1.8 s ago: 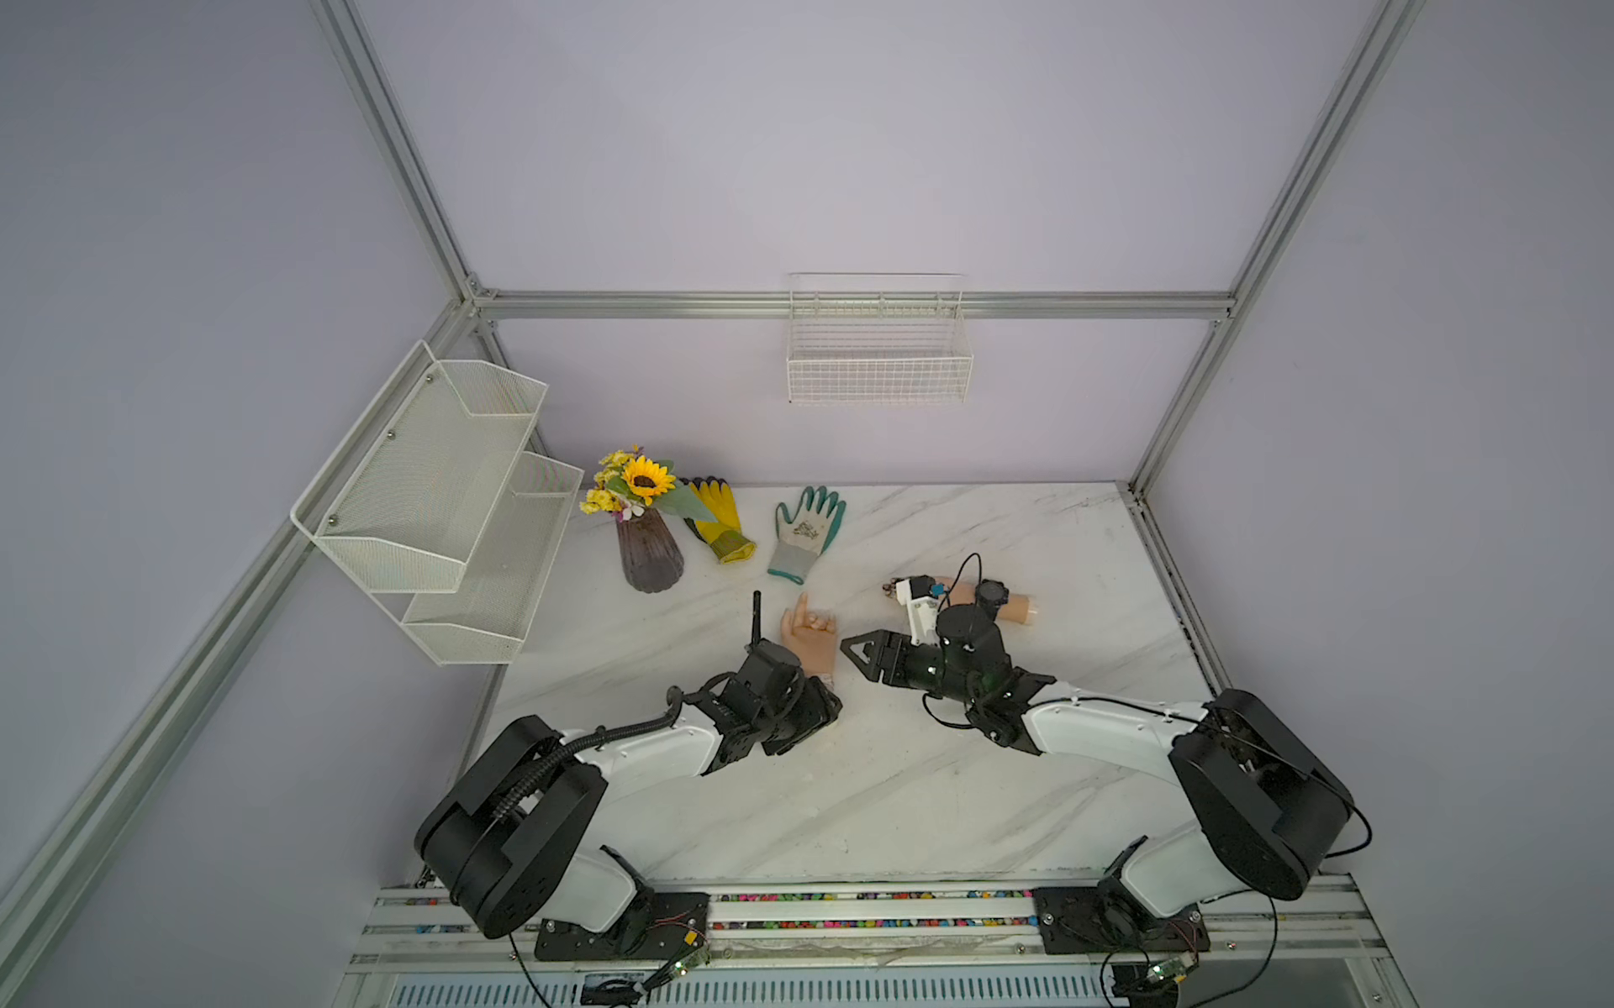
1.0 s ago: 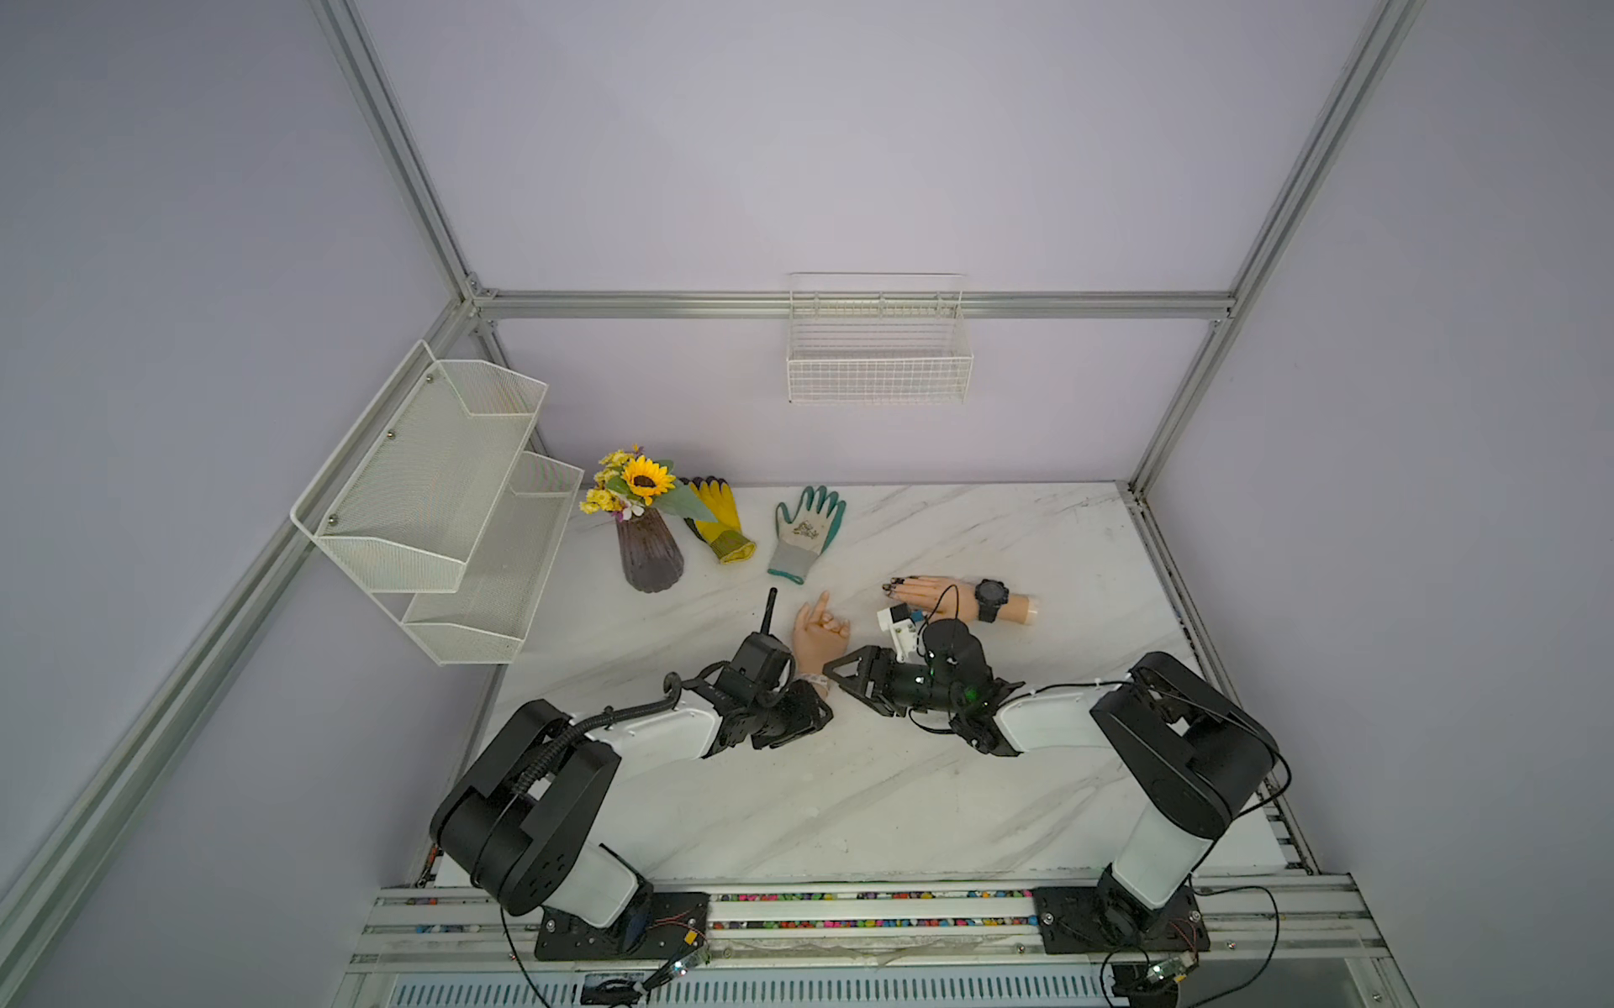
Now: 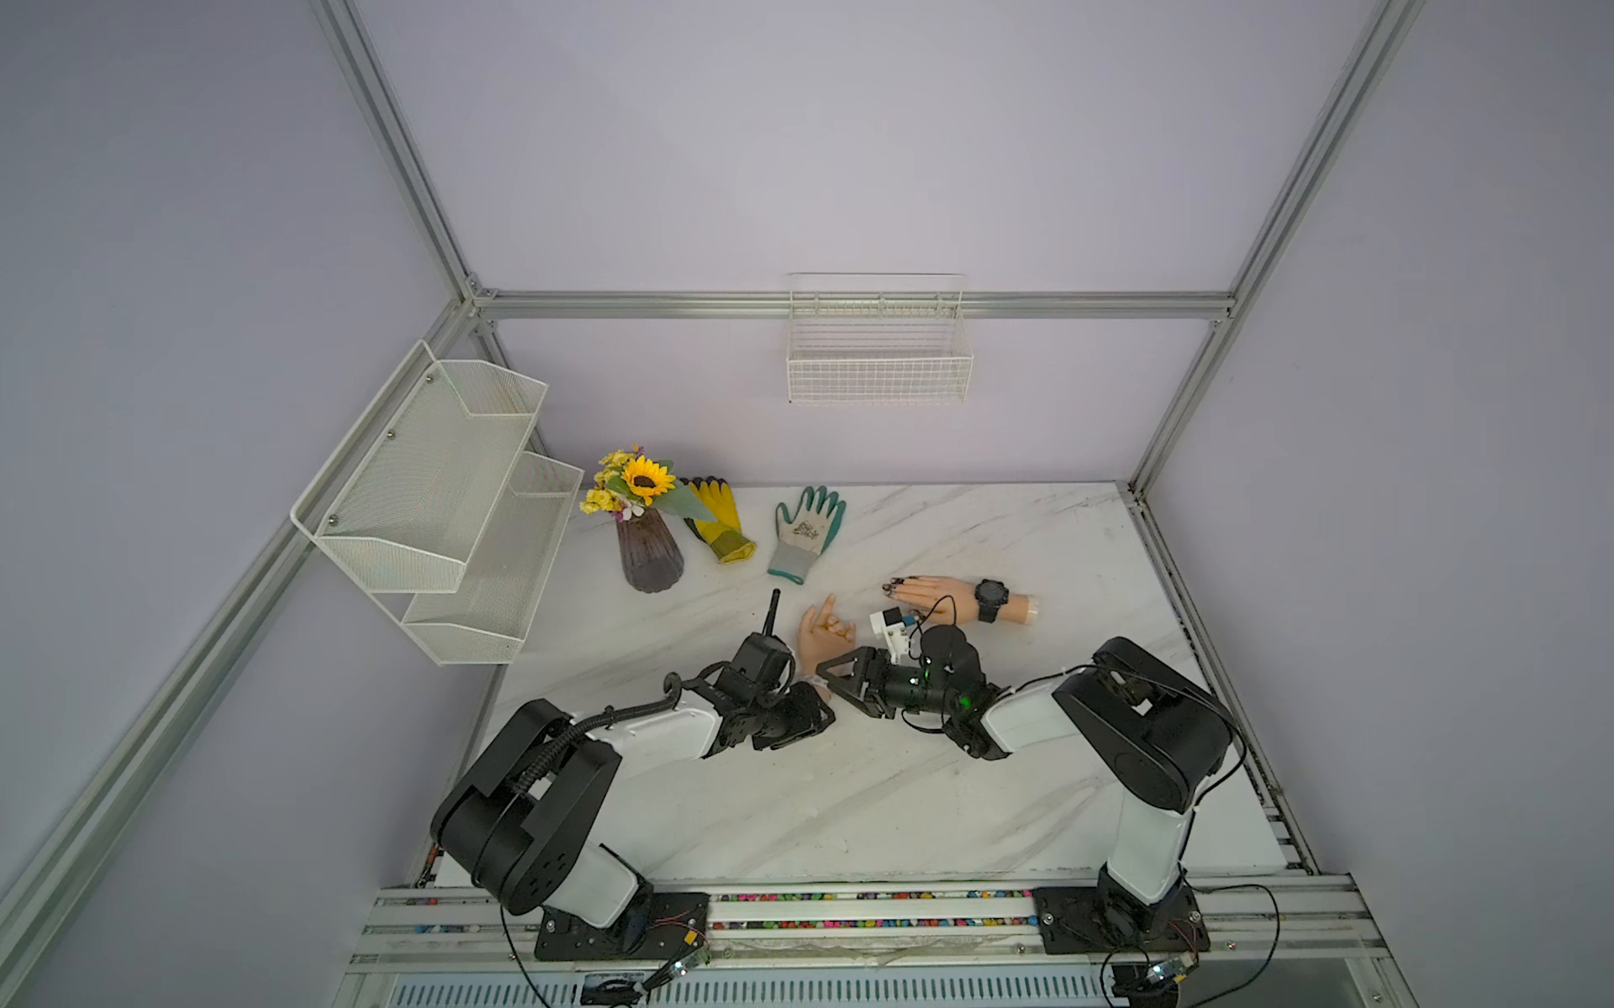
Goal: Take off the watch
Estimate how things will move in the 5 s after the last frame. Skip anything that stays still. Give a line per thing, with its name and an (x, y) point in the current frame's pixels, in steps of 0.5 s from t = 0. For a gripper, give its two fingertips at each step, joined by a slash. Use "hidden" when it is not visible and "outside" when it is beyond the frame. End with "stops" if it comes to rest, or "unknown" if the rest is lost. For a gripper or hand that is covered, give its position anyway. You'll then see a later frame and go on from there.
robot's right gripper: (819, 669)/(830, 684) (822, 670)/(835, 687) (820, 671)/(830, 688) (824, 677)/(829, 686) (826, 677)/(826, 678) (826, 673)/(826, 674) (829, 668)/(830, 669) (833, 666)/(834, 667) (837, 645)/(837, 646) (854, 626)/(855, 630) (845, 639)/(854, 650)

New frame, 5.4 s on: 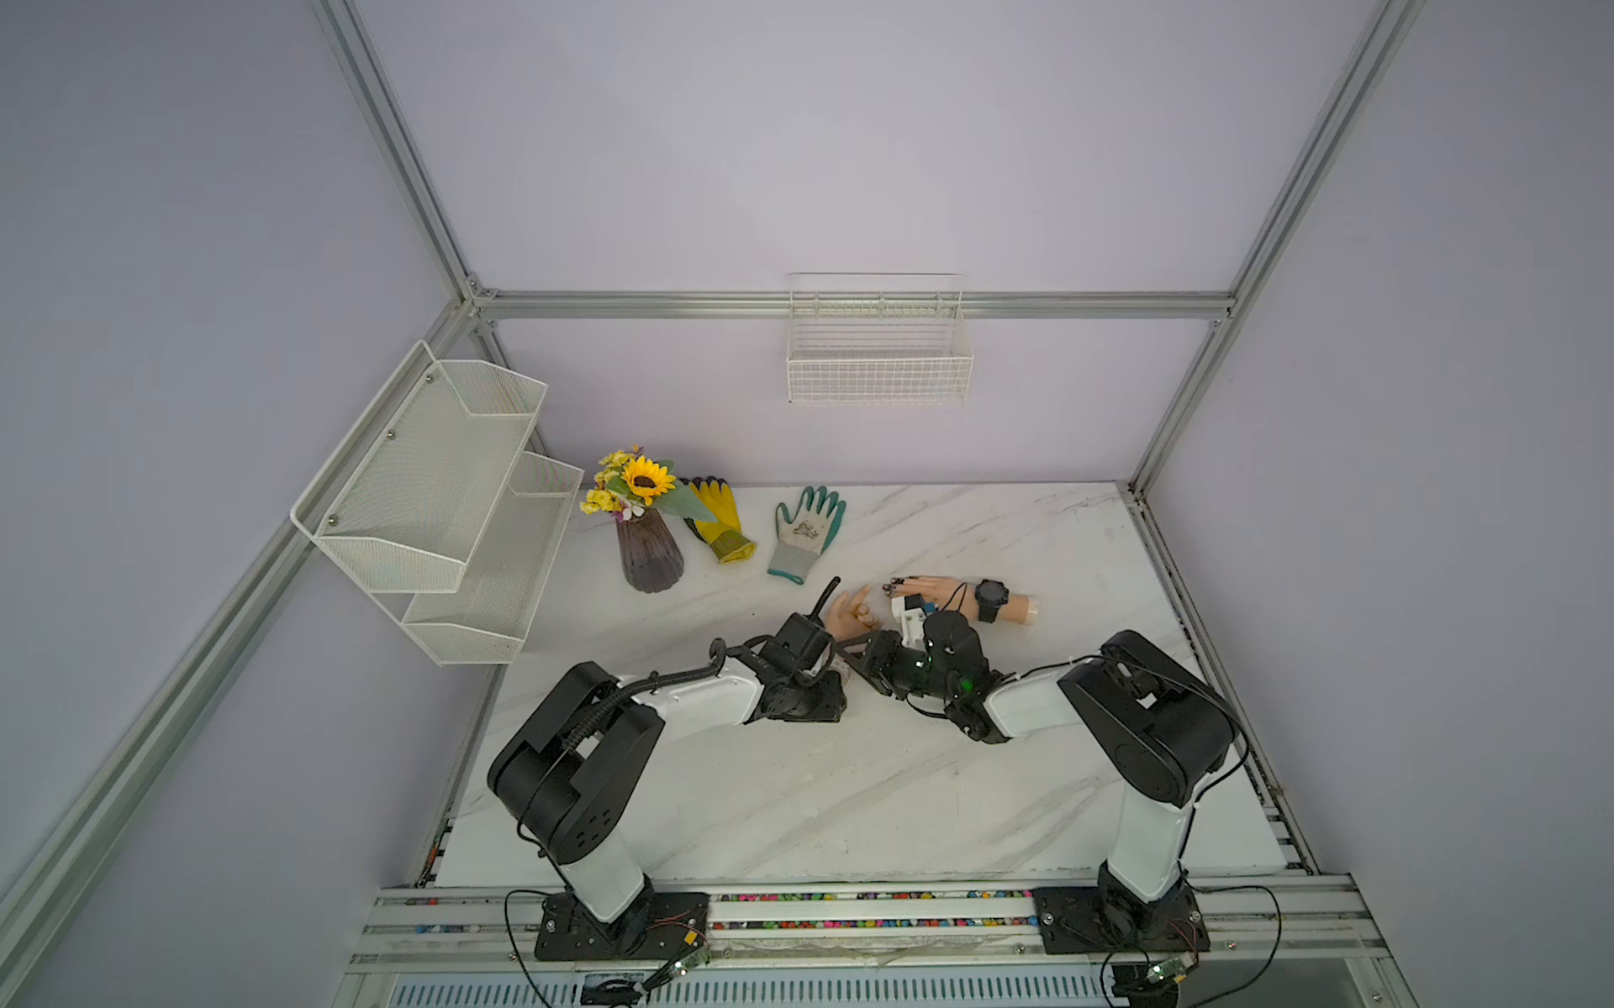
mannequin hand with curled fingers: (842, 638) (842, 638) (840, 640) (840, 638) (838, 638) (831, 636) (827, 634) (825, 631) (829, 622) (844, 612) (878, 610)
white-strap watch: (830, 663) (830, 663) (830, 663) (830, 661) (830, 660) (826, 660) (824, 660) (823, 656) (828, 649) (842, 640) (873, 642)
robot's left gripper: (817, 712)/(841, 712) (817, 712)/(841, 712) (817, 712)/(841, 712) (817, 712)/(841, 712) (817, 712)/(841, 712) (816, 710)/(840, 710) (815, 708)/(840, 707) (814, 710)/(837, 710) (817, 705)/(839, 705) (835, 692)/(857, 694) (853, 685)/(874, 687)
robot's right gripper: (836, 647)/(846, 660) (840, 661)/(851, 676) (837, 663)/(848, 677) (837, 653)/(847, 668) (838, 655)/(844, 673) (836, 657)/(839, 665) (836, 659)/(837, 661) (831, 656)/(832, 657) (833, 647)/(834, 649) (850, 631)/(850, 633) (870, 610)/(870, 611)

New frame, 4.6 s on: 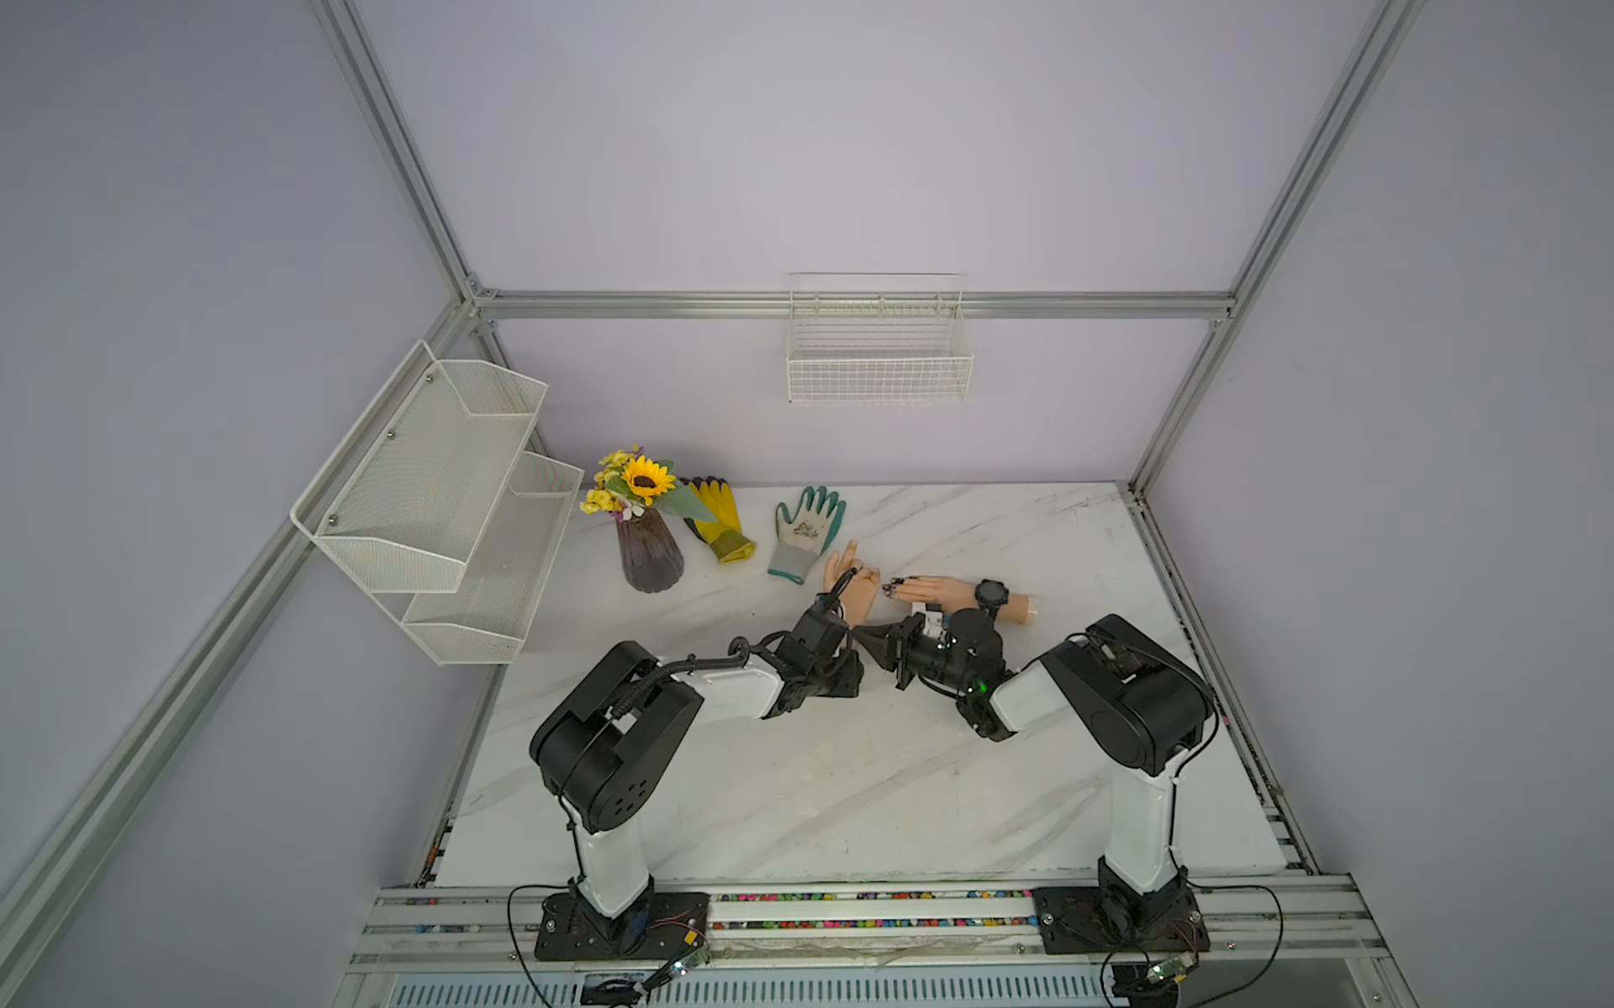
mannequin hand with curled fingers: (847, 610) (885, 610) (900, 623) (886, 641) (890, 661) (890, 663) (890, 663) (889, 661) (888, 660) (900, 665) (900, 665)
white-strap watch: (845, 638) (880, 643) (900, 653) (886, 653) (896, 658) (898, 661) (900, 664) (902, 655) (903, 645) (875, 592) (779, 565)
robot's left gripper: (838, 691)/(860, 692) (867, 691)/(888, 694) (880, 699)/(900, 704) (815, 715)/(873, 724) (725, 710)/(788, 703) (721, 740)/(783, 731) (727, 740)/(788, 731) (728, 745)/(789, 735) (724, 743)/(785, 732) (719, 721)/(780, 710) (663, 678)/(725, 665)
robot's right gripper: (854, 628)/(854, 630) (882, 590)/(881, 591) (914, 548)/(914, 549) (908, 599)/(932, 602) (855, 602)/(902, 590) (858, 620)/(907, 610) (868, 635)/(911, 626) (881, 653)/(898, 650) (897, 627)/(904, 626) (875, 566)/(882, 565) (779, 547)/(783, 547)

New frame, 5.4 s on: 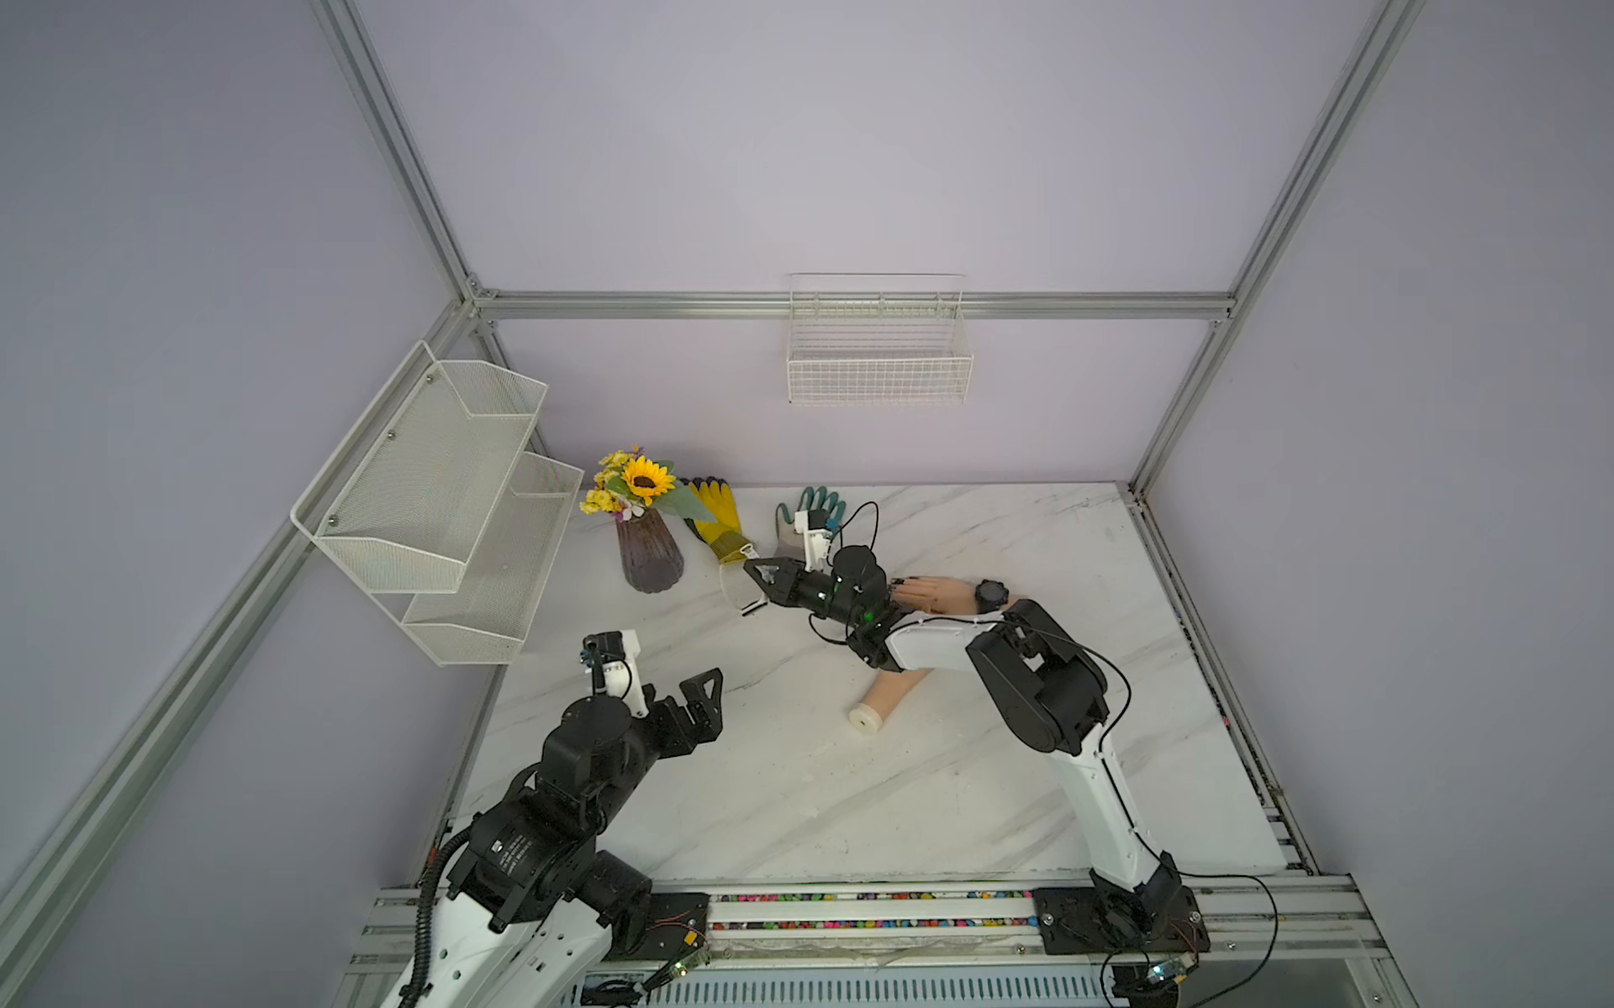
robot's left gripper: (657, 686)/(721, 673) (662, 688)/(725, 673) (667, 690)/(729, 675) (678, 702)/(739, 686) (689, 703)/(749, 687) (701, 701)/(759, 685) (700, 703)/(759, 691) (699, 703)/(758, 692) (700, 705)/(759, 696) (711, 688)/(769, 677) (808, 639)/(850, 622)
robot's right gripper: (744, 564)/(748, 564) (752, 572)/(774, 577) (911, 441)/(962, 450) (971, 560)/(1015, 577) (971, 590)/(1013, 609) (964, 599)/(1012, 620) (975, 590)/(1034, 595) (945, 607)/(997, 597) (935, 602)/(977, 593) (939, 599)/(969, 595) (963, 560)/(991, 563)

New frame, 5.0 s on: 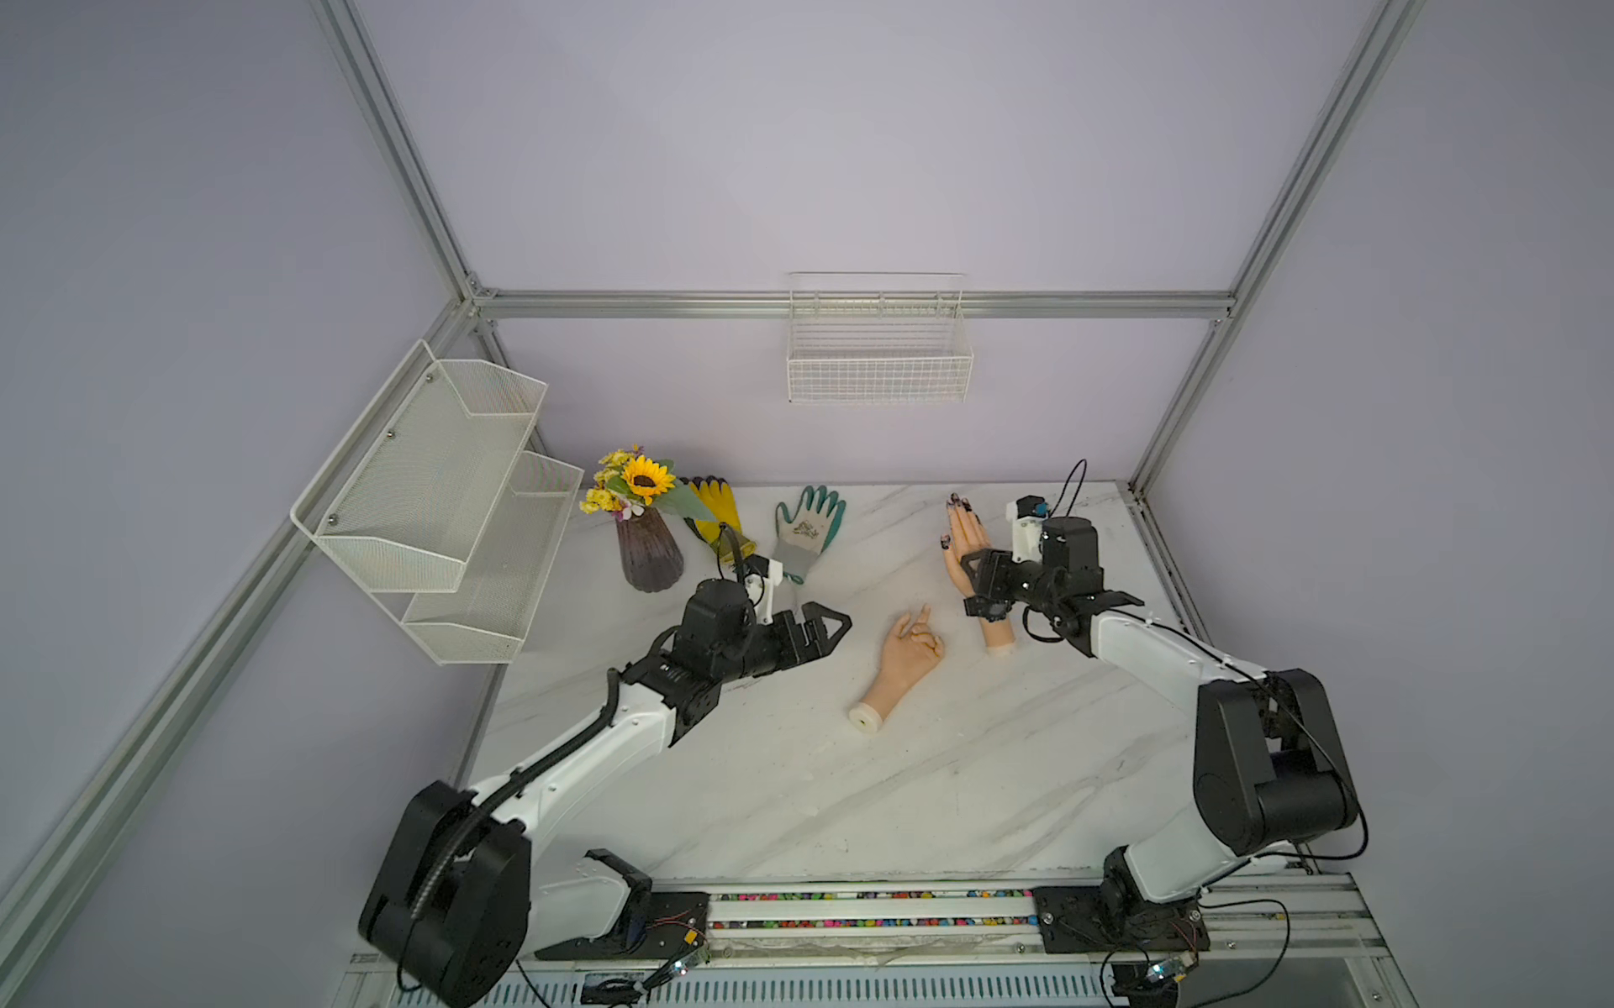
mannequin hand with dark nails: (976, 572) (938, 600) (902, 620) (804, 699) (719, 781) (734, 770) (758, 750) stops
black watch: (986, 602) (953, 633) (919, 646) (827, 733) (746, 824) (768, 807) (797, 777) (810, 764) (810, 764) (807, 766) (797, 769)
robot's left gripper: (808, 639)/(850, 622) (890, 566)/(924, 551) (890, 582)/(908, 574) (779, 683)/(788, 675) (692, 766)/(701, 755) (698, 759)/(707, 746) (687, 705)/(726, 649) (700, 690)/(762, 676) (720, 754)/(784, 752) (743, 746)/(774, 724) (755, 729)/(784, 708)
robot's right gripper: (963, 560)/(991, 563) (925, 590)/(946, 584) (889, 606)/(907, 596) (804, 656)/(844, 619) (717, 807)/(770, 757) (744, 828)/(787, 782) (787, 784)/(812, 762) (803, 732)/(841, 705) (812, 689)/(844, 635) (804, 751)/(796, 705) (798, 777)/(786, 744)

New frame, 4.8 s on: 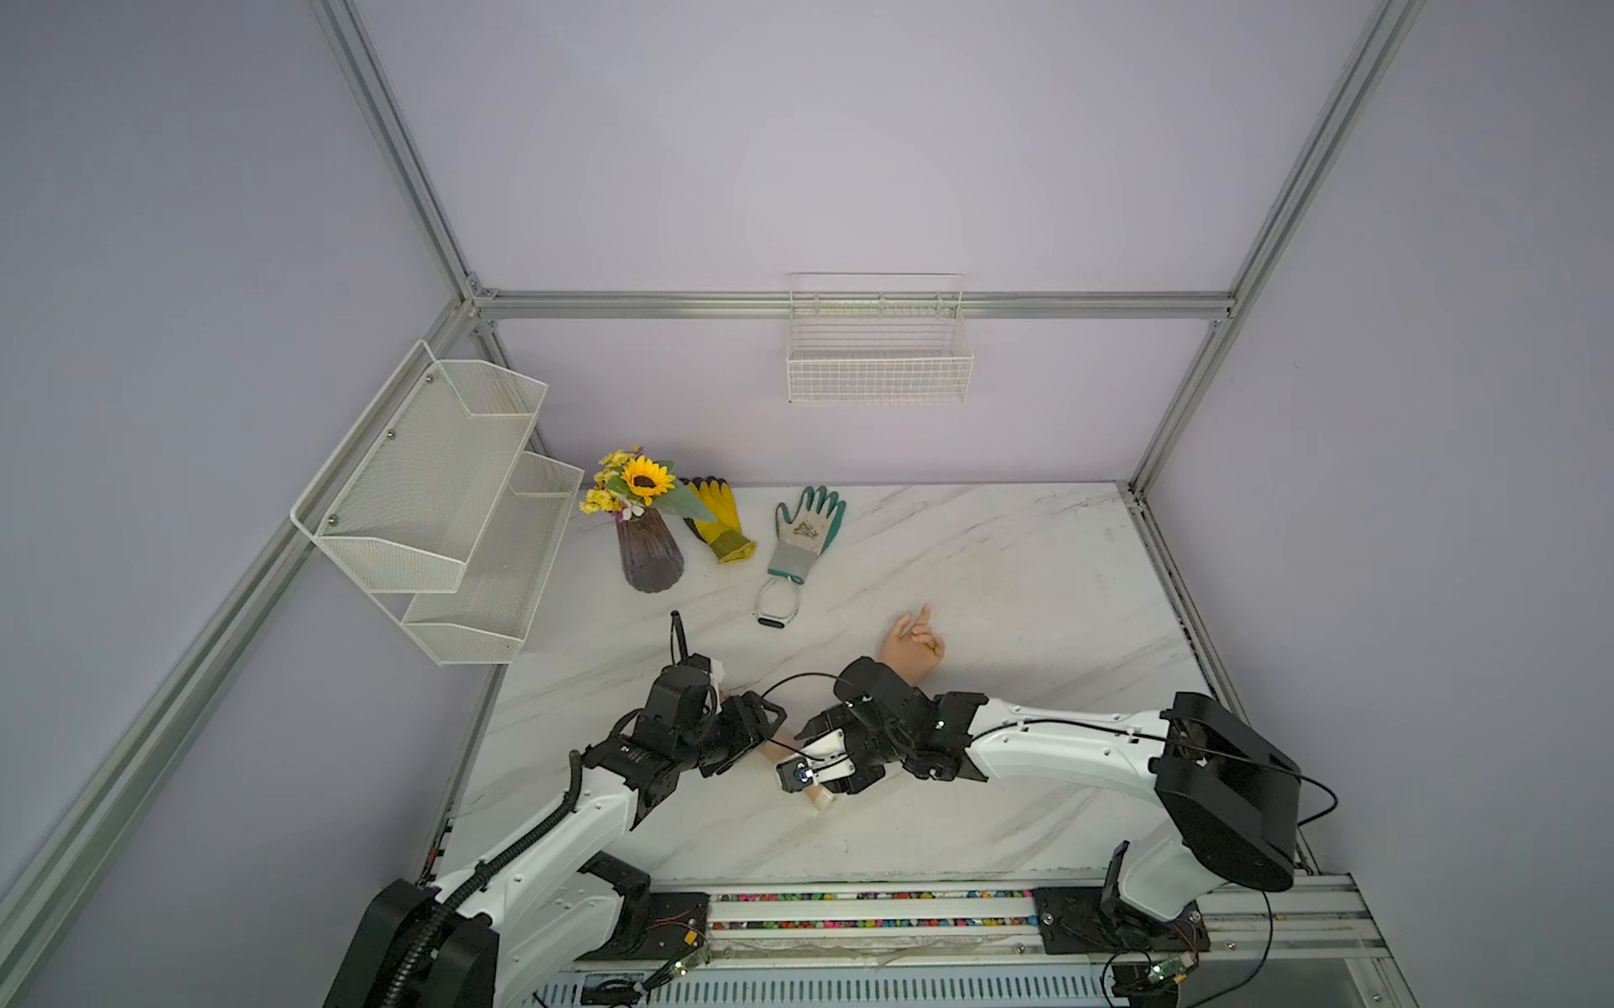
mannequin hand with dark nails: (774, 746) (766, 750) (786, 724) (807, 721) (811, 748) (816, 757) stops
black watch: (804, 769) (788, 769) (798, 751) (811, 752) (817, 777) (828, 787) stops
robot's left gripper: (755, 736)/(784, 713) (747, 724)/(779, 704) (723, 709)/(761, 687) (719, 726)/(752, 712) (771, 741)/(802, 752) (790, 774)/(811, 788) (793, 759)/(818, 777) (798, 763)/(821, 780) (789, 754)/(814, 772) (779, 755)/(815, 778) (791, 764)/(821, 788)
robot's right gripper: (810, 773)/(799, 737) (783, 780)/(772, 747) (782, 768)/(777, 747) (815, 750)/(820, 730) (828, 782)/(830, 766) (840, 772)/(841, 759) stops

